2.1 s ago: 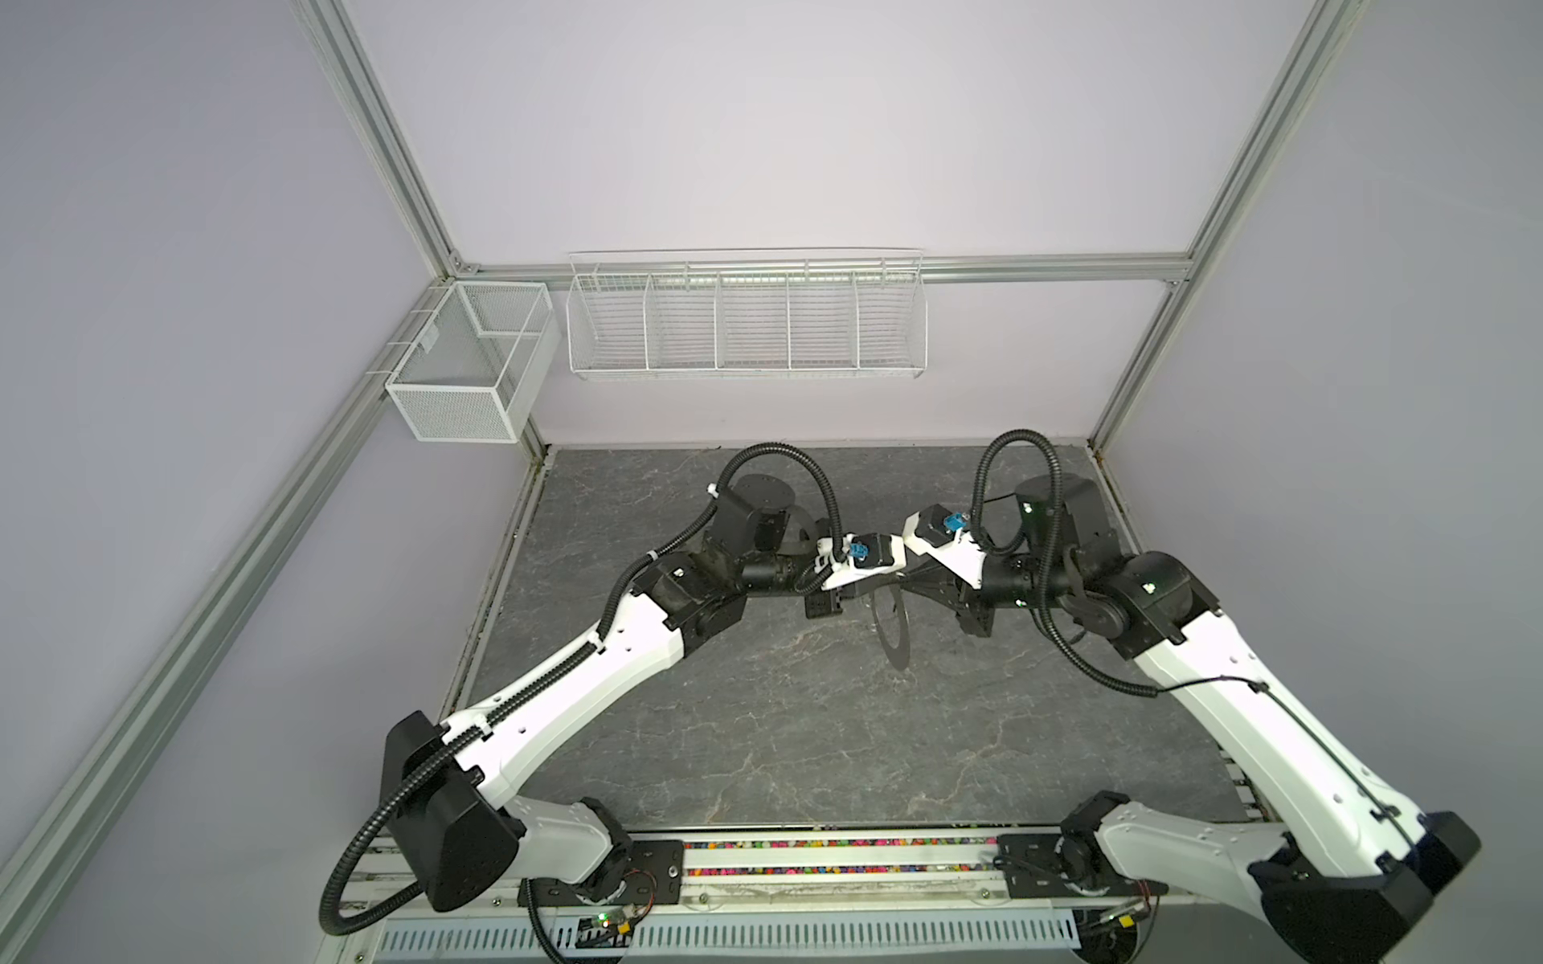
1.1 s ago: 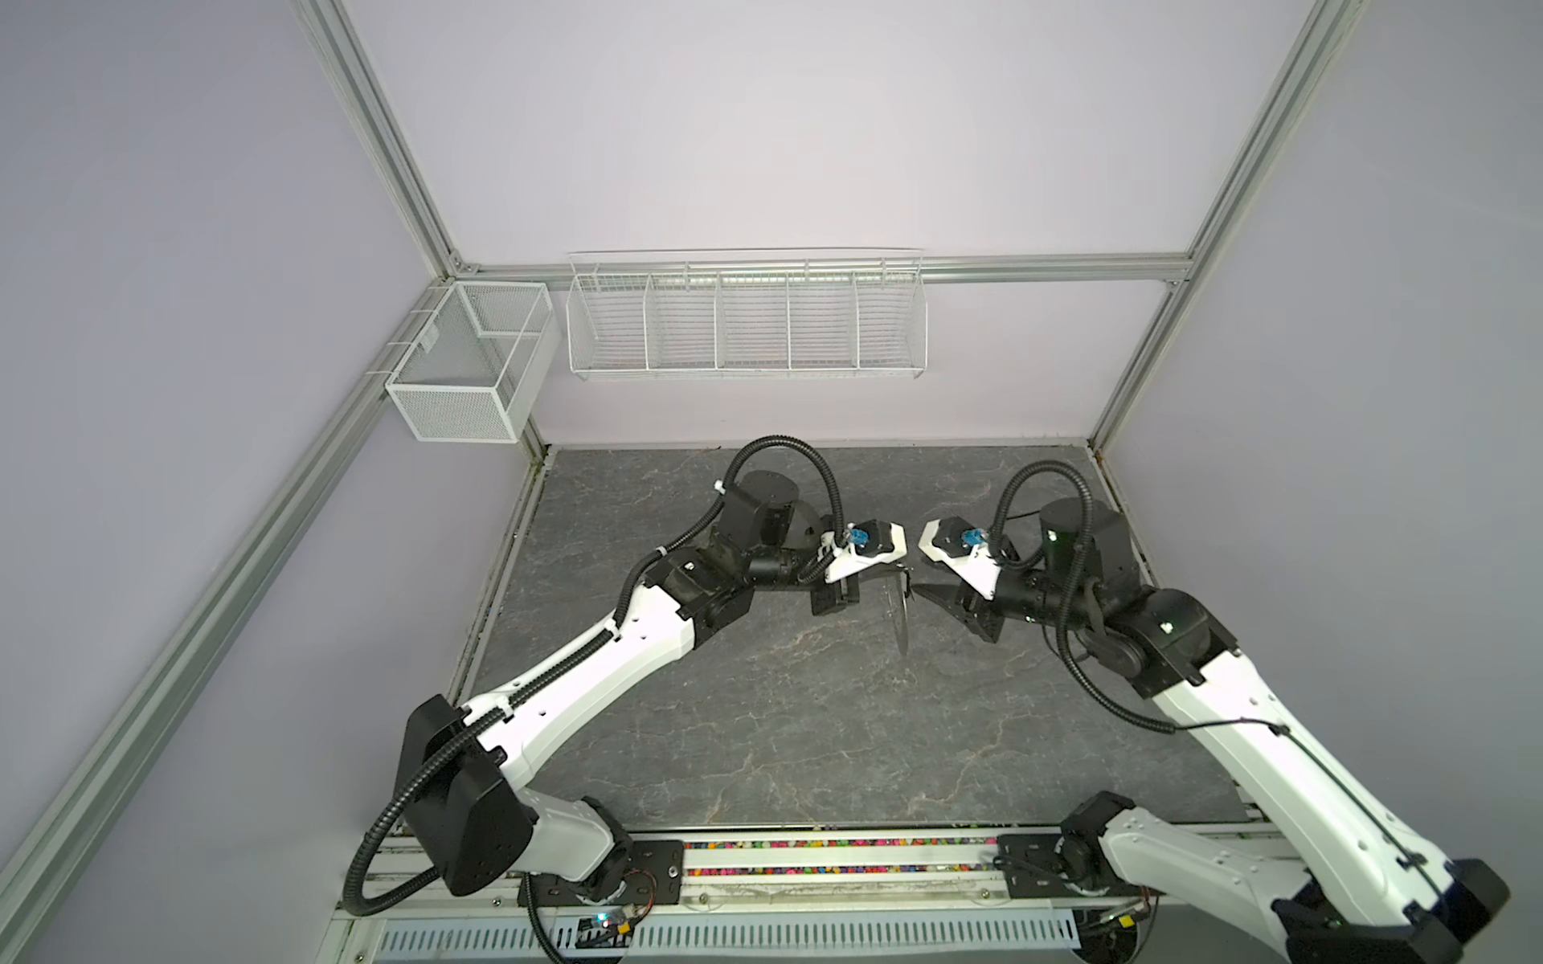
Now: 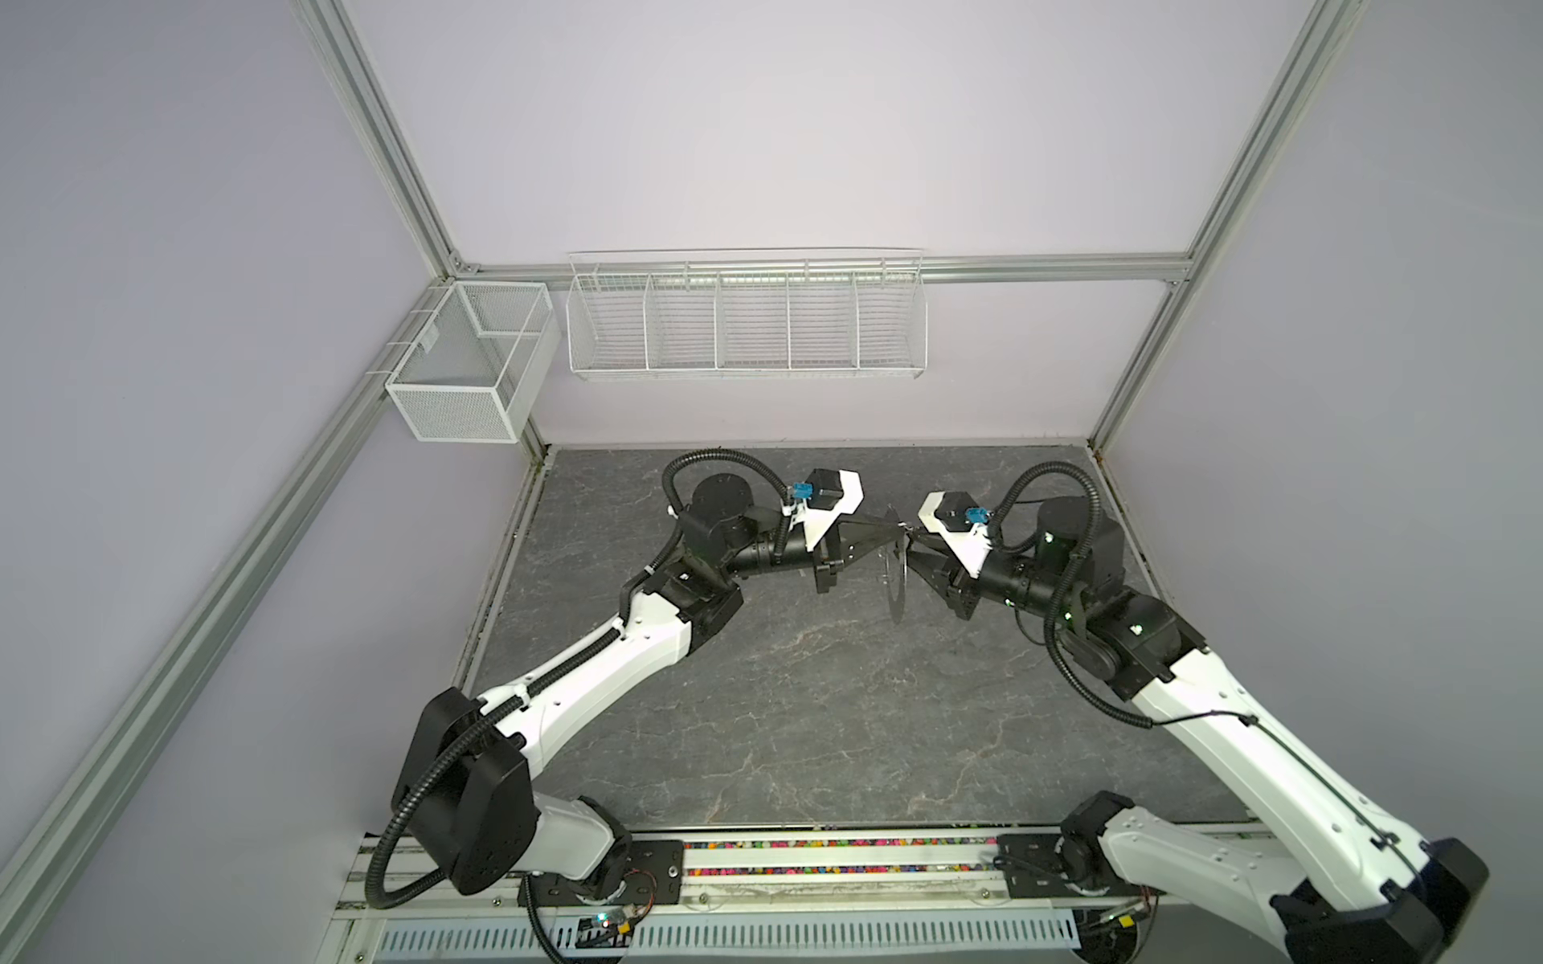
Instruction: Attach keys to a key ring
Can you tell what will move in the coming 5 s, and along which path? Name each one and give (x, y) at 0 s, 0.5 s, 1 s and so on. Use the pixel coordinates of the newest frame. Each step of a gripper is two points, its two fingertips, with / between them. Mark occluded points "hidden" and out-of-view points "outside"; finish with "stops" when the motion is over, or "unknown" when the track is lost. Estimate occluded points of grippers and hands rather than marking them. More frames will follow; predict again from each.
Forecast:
robot's right gripper: (895, 552)/(906, 534) (899, 543)/(900, 541) (895, 542)/(896, 541) (895, 539)/(896, 538) (890, 537)/(894, 531) (922, 550)/(938, 530) (921, 545)/(930, 531) (915, 541)/(921, 531) (913, 538)/(914, 537) (906, 532)/(907, 531) (921, 527)/(922, 526)

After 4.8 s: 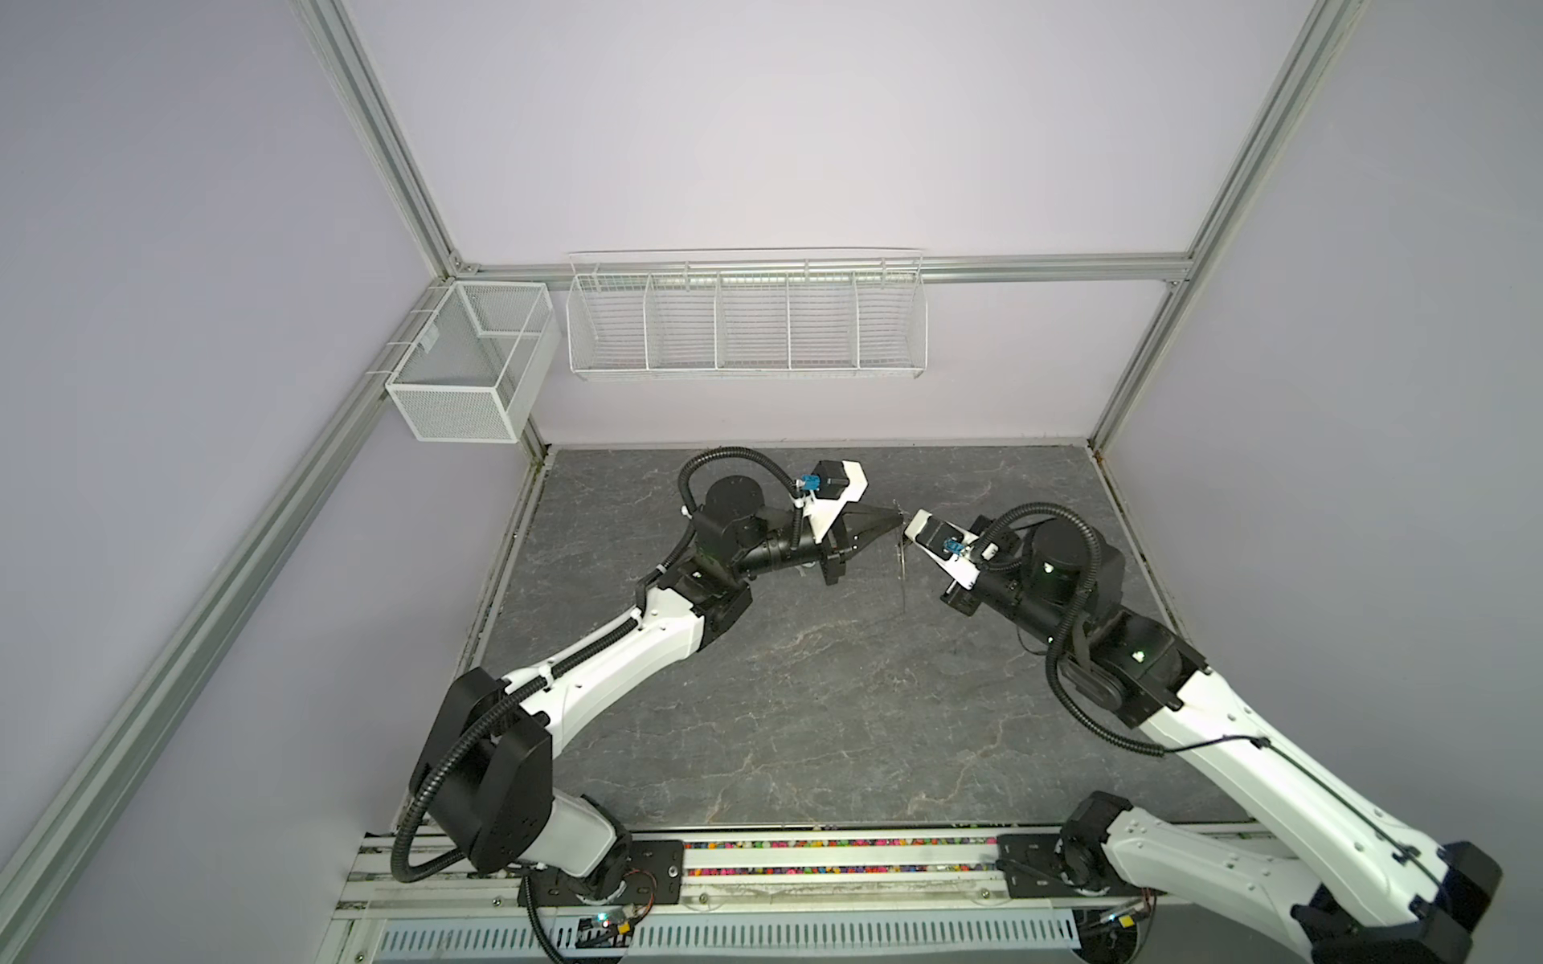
large grey metal key ring disc: (902, 566) (869, 584) (811, 611) (793, 634) (834, 651) (846, 656) stops
robot's left gripper: (899, 515)/(899, 517) (874, 512)/(884, 534) (709, 486)/(741, 502) (710, 512)/(740, 525) (736, 525)/(763, 540) (739, 533)/(767, 547) (736, 543)/(764, 554) (718, 542)/(744, 550) (725, 538)/(751, 548) stops
robot's right gripper: (917, 528)/(918, 527) (899, 539)/(900, 538) (809, 569)/(809, 568) (842, 626)/(842, 625) (888, 643)/(888, 642) (906, 650)/(913, 623) (850, 600)/(860, 581) (804, 644)/(811, 627) (810, 652)/(815, 637) stops

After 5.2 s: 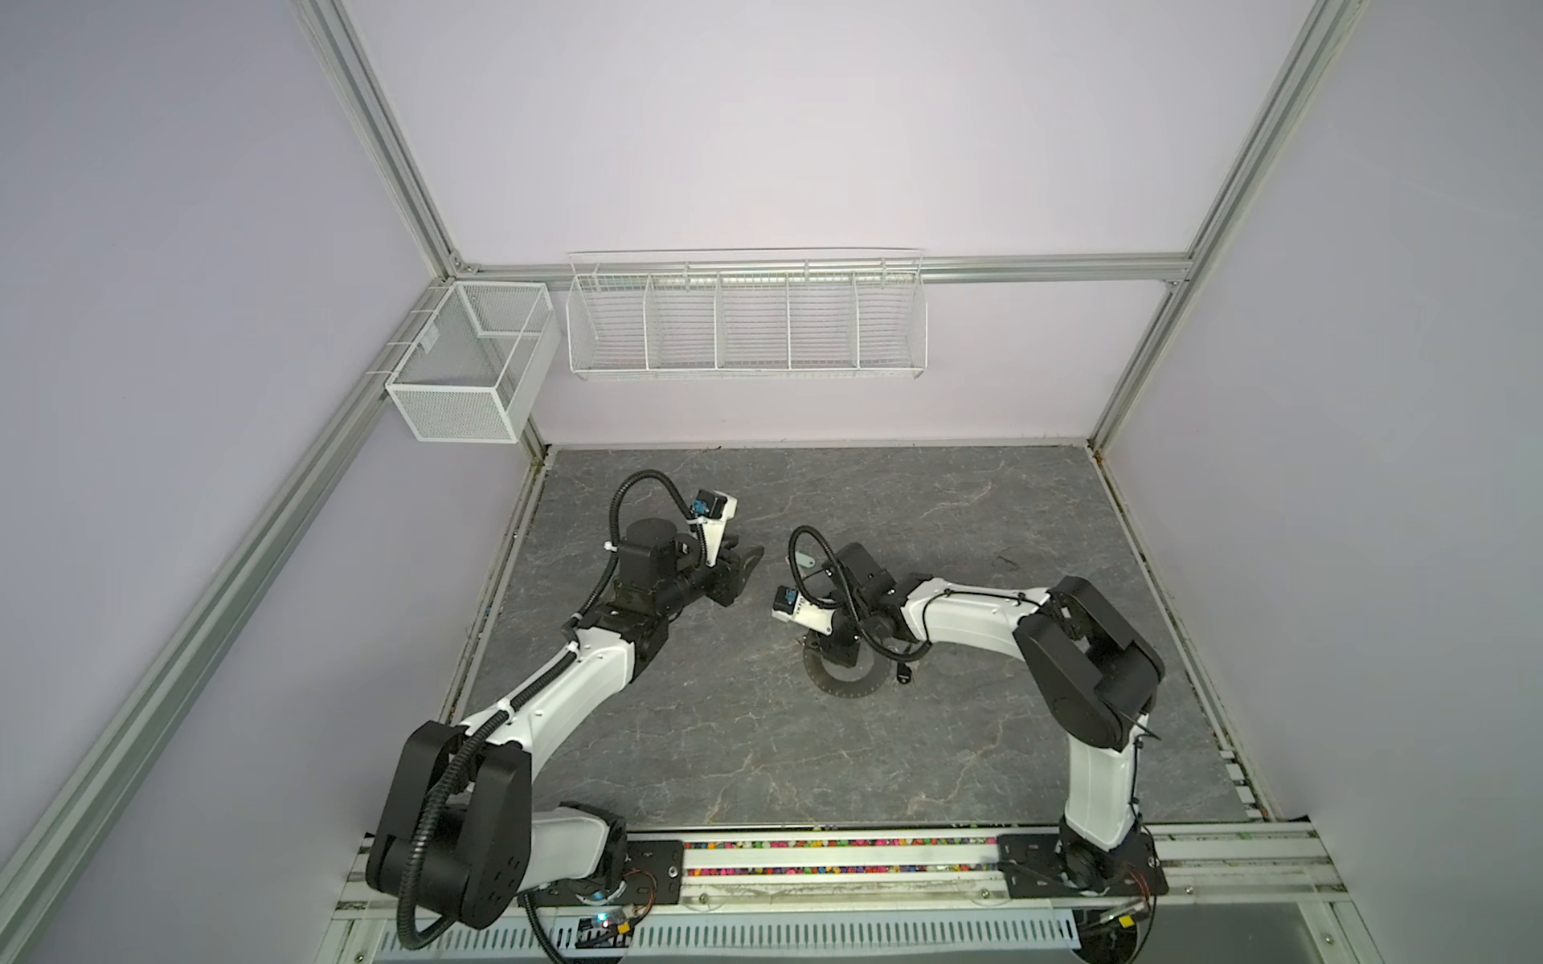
black-headed key: (904, 670) (888, 665) (847, 653) stops
robot's left gripper: (738, 539)/(760, 551) (739, 543)/(758, 554) (778, 574)/(787, 591) (799, 610)/(804, 627) (819, 604)/(822, 619) (832, 607)/(835, 622) (835, 607)/(837, 616) stops
robot's right gripper: (808, 643)/(808, 641) (823, 629)/(823, 627) (841, 619)/(841, 617) (845, 615)/(845, 614) (846, 617)/(846, 615) (845, 615)/(845, 614) (845, 617)/(845, 615) (844, 617)/(844, 615) (843, 615)/(844, 614) (845, 614)/(845, 612) (863, 611)/(865, 594)

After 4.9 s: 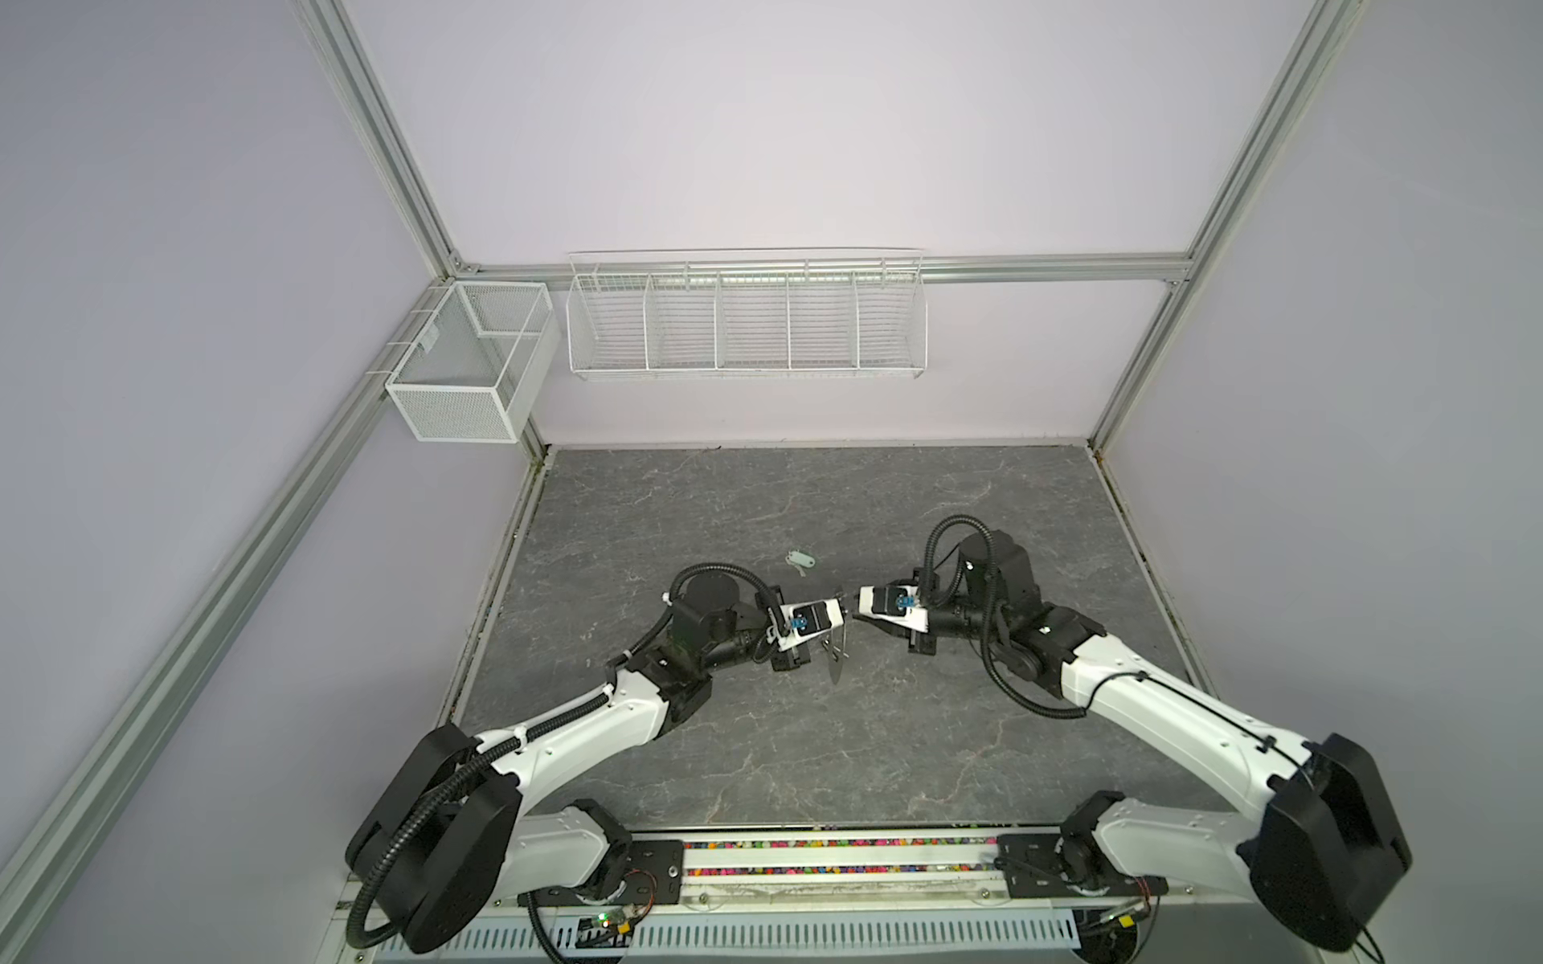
large grey metal key ring disc: (837, 648) (851, 641) (851, 641) (852, 642) (856, 646) (844, 644) (844, 644) (846, 645) (847, 646) (842, 642) (868, 636)

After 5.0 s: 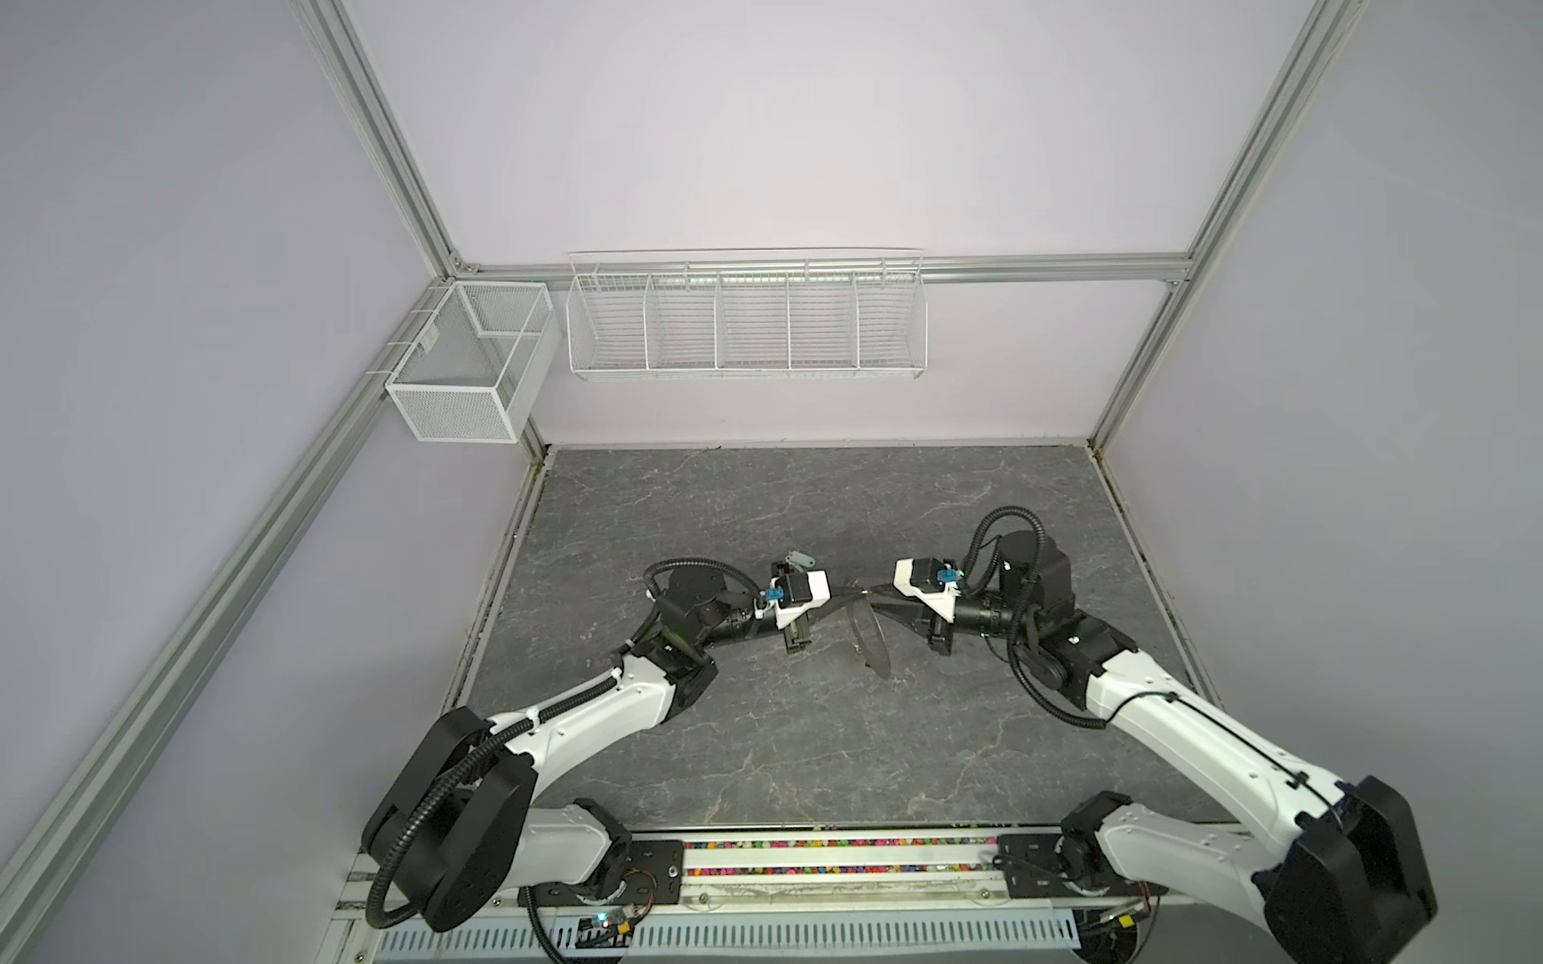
black-headed key: (865, 658) (834, 653) (856, 648) stops
robot's left gripper: (861, 592)/(862, 594) (862, 594)/(863, 596) (863, 595)/(863, 596) (847, 582)/(853, 607) (832, 597)/(837, 620) (787, 510)/(812, 529) (778, 549)/(797, 549) (781, 548)/(799, 551) (790, 551)/(800, 553) (797, 551)/(799, 551) (792, 566)/(793, 567)

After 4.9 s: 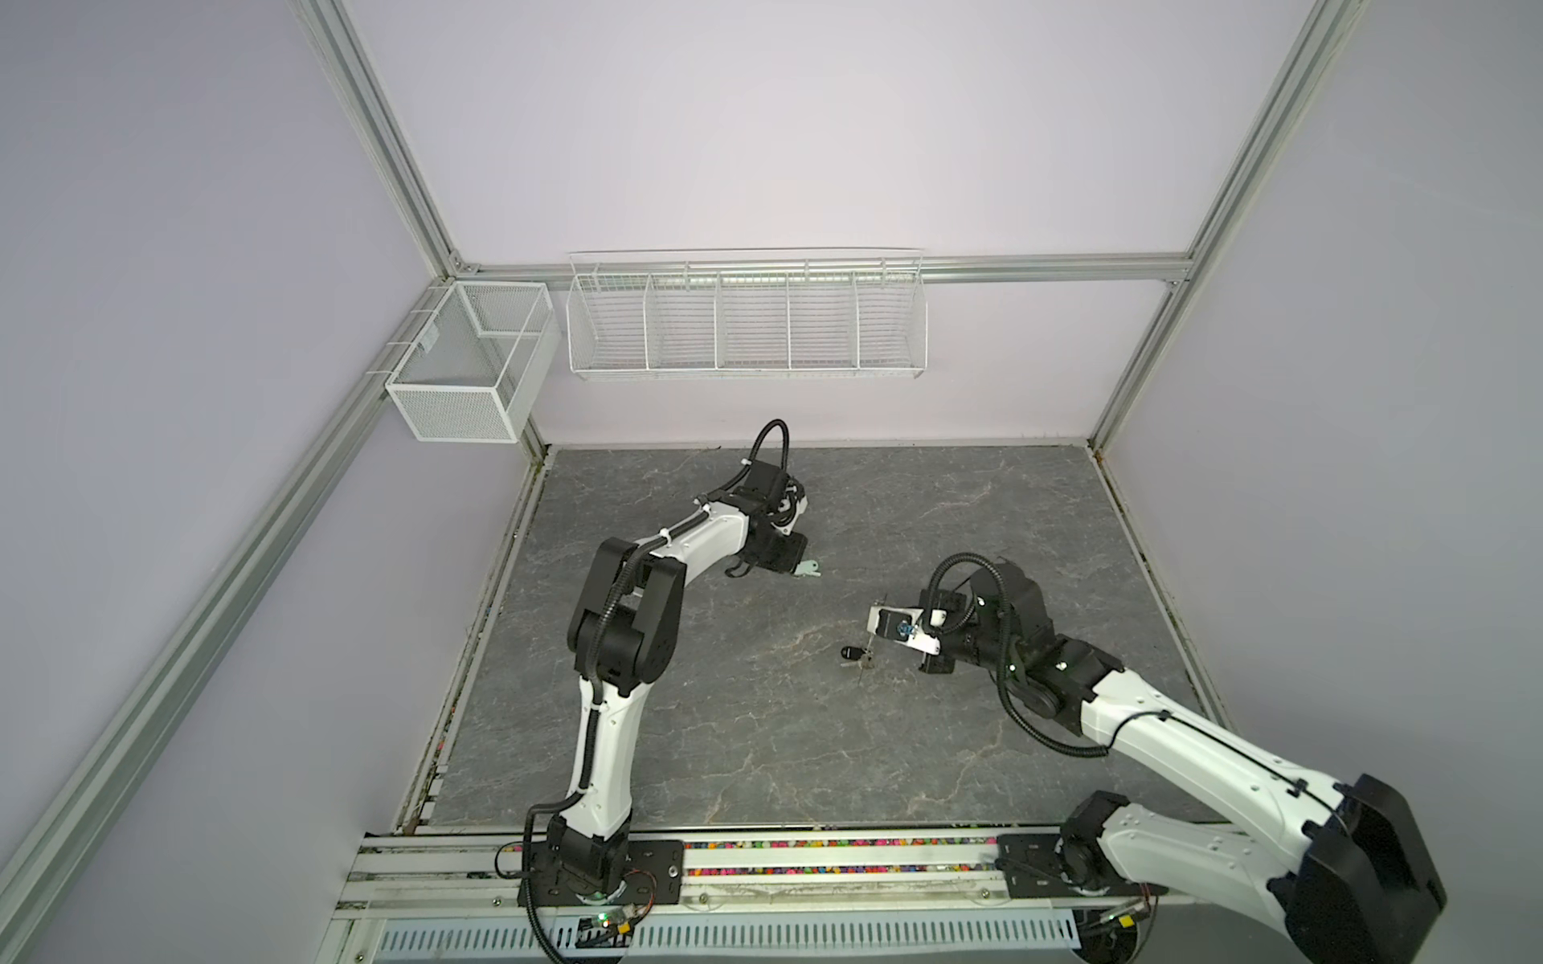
large grey metal key ring disc: (870, 636) (863, 636) (859, 652) (857, 664) (858, 667) (858, 671) (856, 669) (851, 665) (856, 665) (865, 654) (872, 649)
pale green-headed key: (808, 569) (820, 564) (836, 597) (851, 625) hidden hidden hidden (861, 622) (863, 622) (863, 608) (868, 603)
robot's left gripper: (795, 563)/(796, 564) (810, 549)/(811, 550) (824, 585)/(825, 587) (841, 607)/(841, 609) (850, 621)/(850, 623) (852, 621)/(852, 623) (855, 625)/(855, 627) (855, 627)/(855, 628) (856, 625)/(856, 627) (859, 616)/(859, 617) (864, 613)/(864, 615)

